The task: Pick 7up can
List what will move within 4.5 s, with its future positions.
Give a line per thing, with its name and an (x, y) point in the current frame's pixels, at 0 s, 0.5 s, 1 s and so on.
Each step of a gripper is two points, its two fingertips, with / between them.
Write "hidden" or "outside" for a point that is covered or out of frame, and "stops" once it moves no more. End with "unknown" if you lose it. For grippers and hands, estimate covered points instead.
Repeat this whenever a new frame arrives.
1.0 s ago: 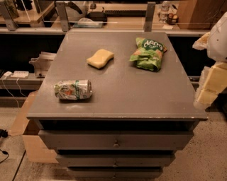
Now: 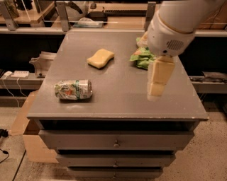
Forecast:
silver and green 7up can: (73, 90) (73, 90) (73, 90) (73, 90) (73, 90) (73, 90) (73, 89) (72, 90) (72, 90) (72, 73)
robot gripper: (153, 99)/(139, 45) (122, 99)/(111, 47) (109, 102)/(99, 53) (97, 105)/(89, 57) (85, 107)/(79, 62) (76, 109)/(73, 68) (75, 107)/(74, 76) (74, 104)/(72, 83) (74, 104)/(72, 86) (74, 86)/(72, 68)

